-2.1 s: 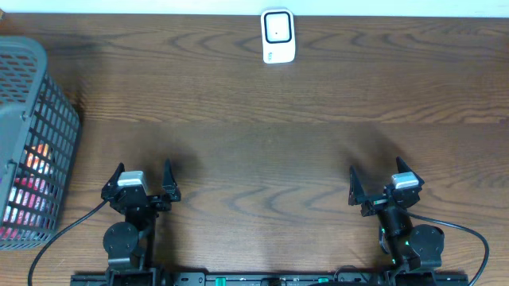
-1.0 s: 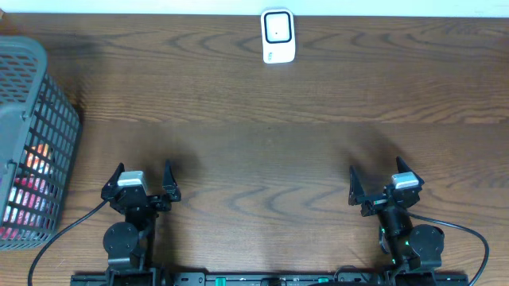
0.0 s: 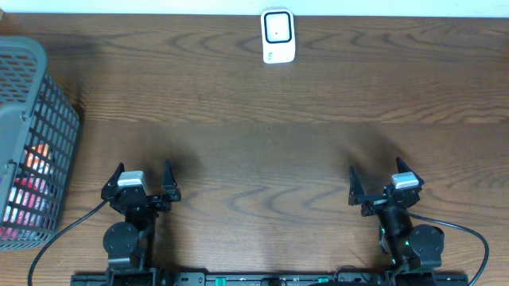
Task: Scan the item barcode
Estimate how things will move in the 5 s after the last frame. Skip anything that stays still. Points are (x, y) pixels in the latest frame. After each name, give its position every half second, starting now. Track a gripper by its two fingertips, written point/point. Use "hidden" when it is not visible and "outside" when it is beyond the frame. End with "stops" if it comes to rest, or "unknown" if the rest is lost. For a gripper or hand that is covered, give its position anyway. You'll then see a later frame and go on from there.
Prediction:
purple square packet: (24, 207) (24, 207) (24, 207) (24, 207) (24, 207) (24, 207) (24, 207) (24, 207) hidden hidden (14, 130)
left gripper: (121, 164)/(168, 160) (150, 157)/(187, 166) (107, 138)/(150, 144) outside outside outside outside outside outside outside outside

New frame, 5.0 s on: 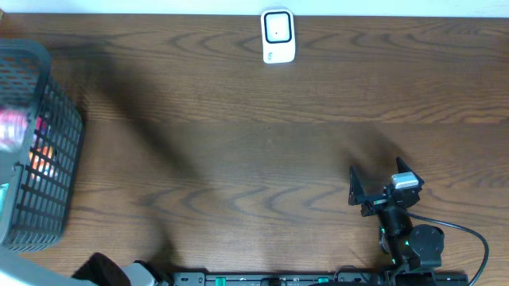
purple square packet: (14, 130) (14, 153) (14, 153) (14, 153) (15, 154) (16, 155) (16, 156) (16, 155) (16, 153) (14, 142) (8, 95)
small orange tissue pack: (43, 161) (47, 164) (47, 164) (47, 164) (49, 166) (50, 167) (50, 168) (50, 168) (50, 168) (51, 168) (56, 169)

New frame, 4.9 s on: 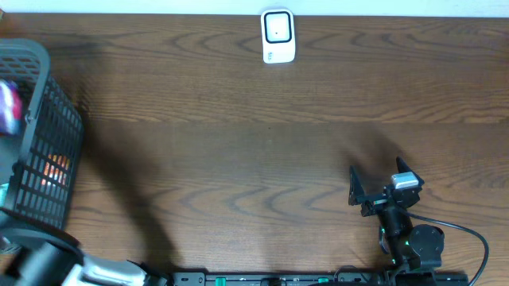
purple square packet: (6, 107) (14, 46) (214, 76) (277, 137) (275, 141) stops
small orange tissue pack: (56, 169) (56, 169) hidden (56, 169) hidden (56, 169) (56, 169) (56, 169) (56, 169) (51, 166) (66, 125)
left gripper: outside outside (202, 75)/(208, 87) (263, 107)/(263, 119) (200, 52)/(201, 73) outside outside outside (22, 151)/(40, 167) (34, 153)/(44, 165) (49, 113)/(56, 125)

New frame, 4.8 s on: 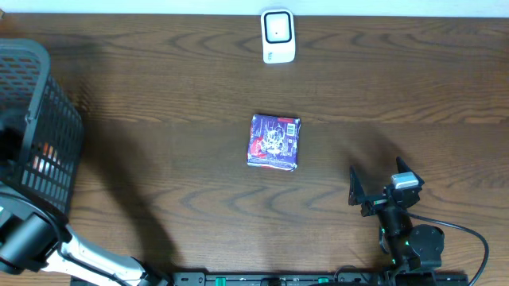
small orange tissue pack: (45, 159) (99, 74) (167, 60) (222, 113) stops
left gripper: (27, 148)/(35, 159) (83, 60)/(87, 73) (159, 45)/(162, 55) (220, 100)/(240, 100) (204, 34)/(223, 44) outside (6, 137)/(21, 148) (4, 150)/(21, 160) (3, 170)/(22, 178) (2, 176)/(16, 184) (4, 165)/(20, 177)

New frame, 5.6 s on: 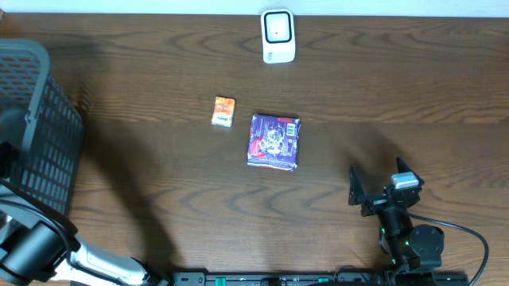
teal packet: hidden (27, 188) (15, 139) (49, 47) (193, 42) (245, 95) (244, 100) (243, 104) stops
left gripper: (8, 151)/(25, 168) (12, 167)/(23, 176) outside (48, 3)/(52, 11) (185, 22)/(184, 37) (230, 77)/(231, 91) (148, 51)/(160, 71) (65, 24)/(90, 52) (16, 8)/(48, 40) outside outside

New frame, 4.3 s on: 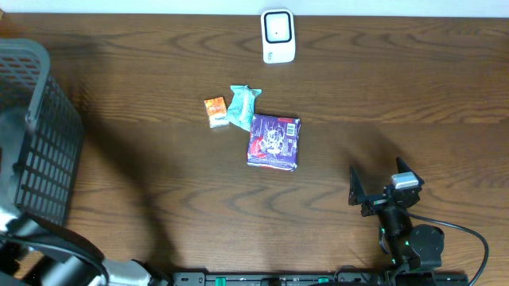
red candy bar: hidden hidden hidden hidden hidden (110, 11) (161, 56) (213, 100) (243, 127) stops
left gripper: outside outside (0, 163)/(6, 175) (27, 118)/(33, 129) (61, 61)/(66, 73) (95, 5)/(99, 16) (139, 33)/(143, 52) (182, 61)/(187, 88) (203, 97)/(208, 128) (193, 137)/(198, 164) (193, 137)/(198, 164)
right gripper: (352, 166)/(398, 157) (352, 166)/(398, 157) (352, 166)/(398, 157) (352, 166)/(398, 157) (352, 166)/(398, 157) (352, 166)/(398, 157) (352, 166)/(398, 157) (352, 166)/(398, 157) (348, 171)/(391, 156) (343, 177)/(382, 148) (355, 163)/(402, 131)

